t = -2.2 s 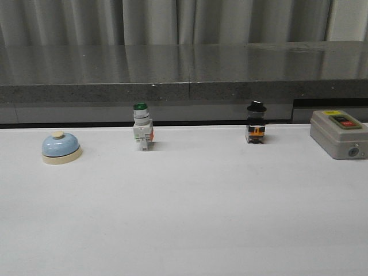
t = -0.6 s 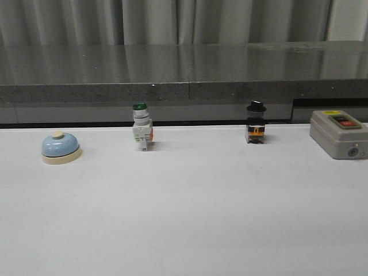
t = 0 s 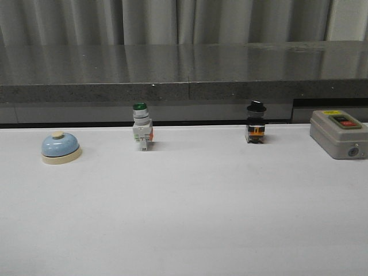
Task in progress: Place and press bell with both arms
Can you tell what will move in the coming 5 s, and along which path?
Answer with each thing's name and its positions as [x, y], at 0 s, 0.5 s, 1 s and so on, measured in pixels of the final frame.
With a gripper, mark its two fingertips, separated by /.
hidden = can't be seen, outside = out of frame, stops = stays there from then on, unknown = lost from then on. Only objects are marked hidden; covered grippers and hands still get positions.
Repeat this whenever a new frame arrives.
blue bell with cream base: [62, 148] [62, 148] [62, 148] [62, 148] [62, 148] [61, 140] [100, 138] [148, 157] [165, 172] [168, 179] [171, 186]
robot's left gripper: outside outside [17, 104]/[57, 103] [48, 139]/[83, 139] [53, 155]/[85, 156] [54, 151]/[79, 152] [88, 140]/[114, 143] [156, 168]/[184, 176] [157, 171]/[190, 181] [171, 120]/[174, 121] [76, 77]/[76, 77]

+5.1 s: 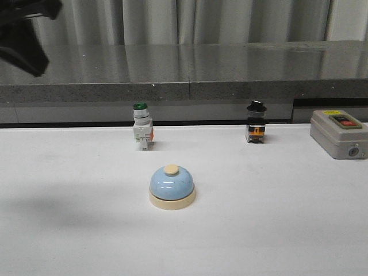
robot's left gripper: [47, 76]/[47, 76] outside outside stops
robot's right gripper: outside outside outside outside outside outside outside outside outside [330, 61]/[330, 61] [209, 123]/[209, 123]

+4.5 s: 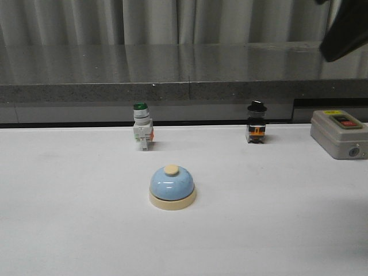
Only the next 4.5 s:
robot's right gripper: [330, 61]/[330, 61] [209, 123]/[209, 123] [167, 167]/[167, 167] [167, 166]/[167, 166] [252, 95]/[252, 95] outside outside outside stops

